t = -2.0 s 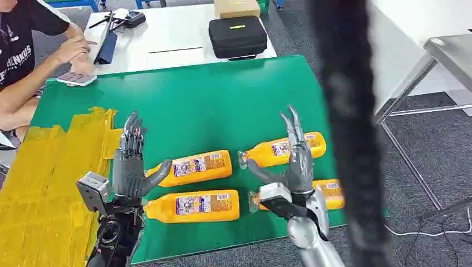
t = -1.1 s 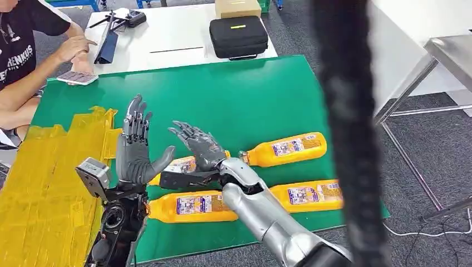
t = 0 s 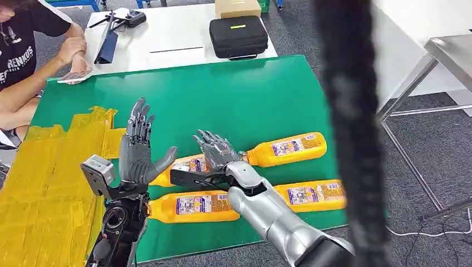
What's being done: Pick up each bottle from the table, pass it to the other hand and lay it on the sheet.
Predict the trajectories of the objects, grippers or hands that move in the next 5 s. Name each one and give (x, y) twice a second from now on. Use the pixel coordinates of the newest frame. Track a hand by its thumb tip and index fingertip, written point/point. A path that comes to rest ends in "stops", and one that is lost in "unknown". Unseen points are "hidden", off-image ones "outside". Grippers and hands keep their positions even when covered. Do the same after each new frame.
orange detergent bottle: (189, 169) (189, 169) (191, 167) (192, 165) (196, 146) (207, 120) (204, 113) (192, 117) (177, 125) (161, 133) (151, 136)
left robot hand: (176, 148)/(143, 98) (176, 147)/(144, 97) (176, 147)/(145, 98) (177, 148)/(147, 98) (175, 147)/(145, 99) (166, 142)/(141, 99) (166, 139)/(140, 100) (170, 138)/(143, 101) (174, 138)/(146, 100) (177, 139)/(148, 97) (172, 139)/(147, 101)
right robot hand: (201, 168)/(193, 136) (210, 171)/(204, 142) (214, 171)/(208, 144) (218, 170)/(212, 145) (221, 162)/(221, 134) (228, 149)/(238, 122) (222, 147)/(237, 117) (208, 152)/(223, 119) (197, 157)/(210, 123) (188, 162)/(198, 128) (182, 168)/(190, 131)

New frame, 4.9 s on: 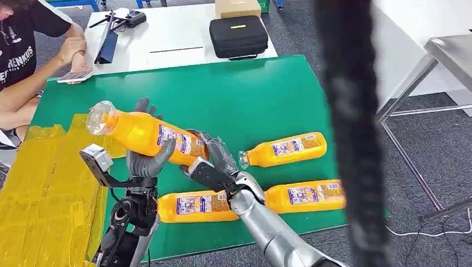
orange detergent bottle: (151, 136) (150, 136) (139, 137) (105, 130) (86, 145) (67, 160) (52, 171) (59, 173) (84, 122) (100, 90) (110, 71)
orange detergent bottle: (191, 207) (191, 207) (191, 207) (191, 207) (191, 207) (191, 207) (191, 207) (191, 207) (191, 207) (190, 204) (194, 191)
left robot hand: (173, 139)/(146, 98) (168, 136)/(153, 111) (153, 133)/(137, 111) (137, 127)/(96, 108) (115, 143)/(84, 122) (93, 158)/(72, 137) (75, 170)/(63, 146) (118, 160)/(96, 128) (123, 141)/(93, 107) (124, 143)/(92, 104) (125, 145)/(94, 105)
right robot hand: (182, 167)/(190, 131) (182, 168)/(190, 132) (181, 171)/(189, 126) (192, 162)/(215, 105) (199, 166)/(224, 106) (206, 169)/(234, 106) (210, 172)/(237, 107) (204, 176)/(219, 114) (198, 215)/(181, 164) (199, 218)/(184, 179) (203, 210)/(194, 176)
human hand on the left: (81, 41)/(87, 46) (81, 41)/(87, 46) (81, 41)/(87, 46) (81, 41)/(87, 46) (67, 63)/(74, 70) (54, 86)/(61, 93) (44, 103)/(52, 111) (32, 115)/(35, 125) (61, 114)/(63, 133) (90, 96)/(102, 110) (108, 86)/(125, 95)

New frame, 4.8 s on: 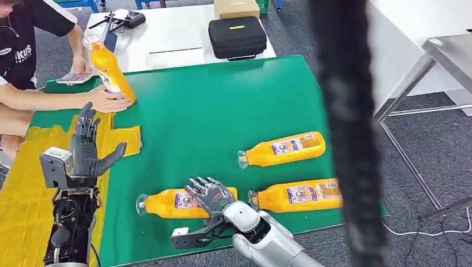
orange detergent bottle: (189, 203) (202, 173) (214, 144) (223, 126) (225, 126) (199, 137) (178, 151) (174, 153) (154, 151) (105, 146) (66, 161)
left robot hand: (124, 144)/(91, 103) (128, 146)/(100, 108) (132, 148)/(109, 113) (148, 152)/(131, 115) (183, 159)/(174, 114) (188, 156)/(175, 115) (189, 161)/(182, 112) (186, 158)/(179, 118) (167, 152)/(158, 122) (127, 150)/(114, 118) (92, 161)/(83, 126)
right robot hand: (199, 220)/(186, 187) (208, 194)/(207, 160) (217, 169)/(227, 133) (223, 153)/(240, 117) (222, 153)/(242, 119) (203, 166)/(216, 128) (186, 180)/(195, 139) (182, 188)/(191, 141) (188, 188)/(202, 137) (206, 178)/(229, 128) (246, 163)/(286, 119)

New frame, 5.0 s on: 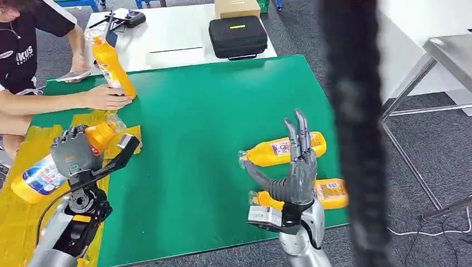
orange detergent bottle: (66, 161) (81, 148) (84, 128) (79, 103) (75, 83) stops
orange detergent bottle: (285, 150) (285, 150) (285, 150) (285, 150) (284, 149) (284, 148) (285, 148) (281, 142) (271, 129) (260, 115) (236, 116)
left robot hand: (92, 161)/(83, 126) (111, 159)/(103, 129) (128, 160)/(118, 126) (145, 162)/(130, 119) (159, 164)/(138, 115) (159, 165)/(137, 116) (159, 166)/(137, 117) (160, 166)/(139, 118) (163, 165)/(142, 118) (166, 164)/(146, 118) (178, 166)/(161, 113)
right robot hand: (246, 163)/(286, 119) (265, 153)/(300, 111) (273, 148)/(298, 110) (275, 147)/(285, 111) (279, 150)/(275, 116) (288, 161)/(280, 127) (298, 162)/(292, 130) (298, 157)/(300, 127) (284, 149)/(292, 119) (271, 140)/(285, 111) (236, 146)/(257, 119)
human hand on the left: (108, 85)/(125, 91) (108, 85)/(125, 91) (98, 87)/(117, 94) (81, 90)/(104, 99) (67, 92)/(92, 103) stops

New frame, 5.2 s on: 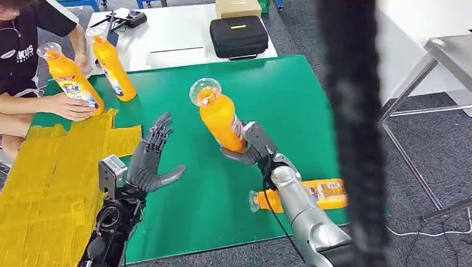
orange detergent bottle: (221, 119) (179, 131) (160, 142) (151, 149) (131, 146) (106, 144) (78, 166) (82, 169) (88, 169) (92, 170) (95, 171)
orange detergent bottle: (301, 196) (301, 196) (301, 196) (301, 196) (301, 196) (301, 196) (301, 196) (301, 196) (301, 195) (296, 186) (288, 171)
left robot hand: (184, 168)/(168, 113) (189, 166)/(164, 115) (185, 165)/(166, 109) (183, 168)/(171, 116) (163, 160)/(147, 128) (118, 158)/(102, 127) (90, 176)/(76, 146) (92, 180)/(78, 149) (102, 174)/(83, 146) (113, 171)/(90, 143) (126, 172)/(99, 142)
right robot hand: (221, 150)/(242, 122) (189, 167)/(201, 131) (178, 178)/(187, 139) (175, 183)/(181, 142) (169, 189)/(164, 136) (189, 172)/(186, 117) (223, 164)/(226, 111) (255, 178)/(260, 131) (291, 201)/(293, 159) (303, 204)/(305, 166) (299, 194)/(304, 157)
human hand on the left: (65, 94)/(89, 103) (65, 94)/(89, 103) (65, 94)/(89, 103) (65, 94)/(89, 103) (65, 94)/(89, 103) (65, 94)/(89, 104) (65, 94)/(89, 103) (66, 93)/(90, 103) (67, 93)/(92, 103) (70, 103)/(86, 115) (75, 120)/(76, 135)

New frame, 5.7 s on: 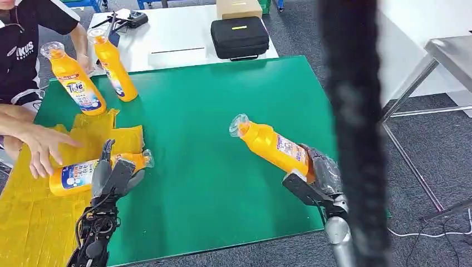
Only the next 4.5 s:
orange detergent bottle: (99, 173) (81, 168) (35, 135) (30, 91) (39, 86) stops
orange detergent bottle: (277, 150) (270, 144) (249, 139) (211, 132) (177, 136) (159, 150) (141, 146) (122, 136) (103, 127) (94, 132)
left robot hand: (143, 173)/(112, 140) (156, 170)/(129, 138) (174, 163)/(155, 119) (193, 164)/(173, 112) (197, 168)/(175, 117) (191, 173)/(175, 115) (168, 166)/(152, 113) (139, 157)/(122, 112) (111, 147)/(93, 111) (105, 145)/(93, 113)
right robot hand: (292, 181)/(302, 145) (278, 175)/(293, 142) (252, 170)/(271, 138) (220, 166)/(235, 130) (195, 170)/(204, 129) (186, 182)/(188, 141) (196, 176)/(203, 132) (211, 166)/(226, 117) (226, 156)/(249, 103) (234, 153)/(261, 100)
human hand on the left: (81, 145)/(61, 164) (57, 154)/(48, 175) (32, 124)/(26, 145) (28, 96)/(46, 114) (31, 94)/(49, 110) stops

